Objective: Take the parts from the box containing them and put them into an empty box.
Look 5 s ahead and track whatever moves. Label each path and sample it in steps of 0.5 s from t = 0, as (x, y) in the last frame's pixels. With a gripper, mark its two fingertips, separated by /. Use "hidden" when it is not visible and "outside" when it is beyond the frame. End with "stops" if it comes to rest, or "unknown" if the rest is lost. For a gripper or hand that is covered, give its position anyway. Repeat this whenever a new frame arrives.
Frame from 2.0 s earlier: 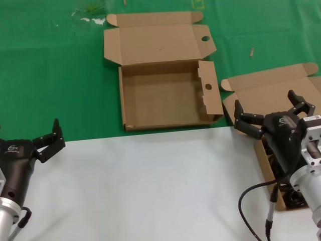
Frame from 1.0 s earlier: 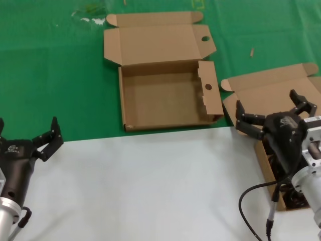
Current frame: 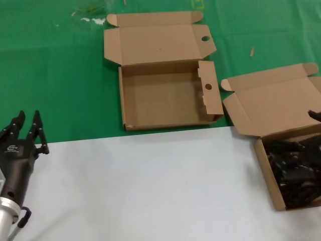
bundled black power cord: (302, 165) (302, 165) (302, 165) hidden hidden hidden hidden (173, 64) (166, 74) (163, 88) (164, 96)
robot's left gripper: (19, 113)/(38, 113) (26, 112)/(31, 112) stops
robot's right gripper: (271, 153)/(309, 115) (300, 198)/(312, 147) (302, 190)/(306, 144) (306, 175)/(309, 141) (309, 162)/(310, 147) (306, 142)/(307, 133) (239, 68)/(240, 59) (175, 66)/(175, 57) (158, 80)/(158, 72) (160, 83)/(160, 68) (164, 62)/(176, 29)

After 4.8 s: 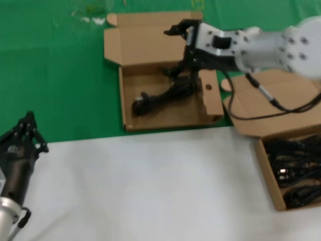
robot's left gripper: (27, 112)/(30, 112) (26, 112)/(31, 112) (21, 113)/(35, 112) (10, 115)/(45, 115) (2, 118)/(51, 117) outside/(54, 119) stops
robot's right gripper: (162, 66)/(167, 42) (162, 67)/(178, 27) (155, 73)/(183, 26) (161, 73)/(200, 32) (181, 76)/(227, 46) (212, 88)/(261, 70) (237, 103)/(288, 93) stops

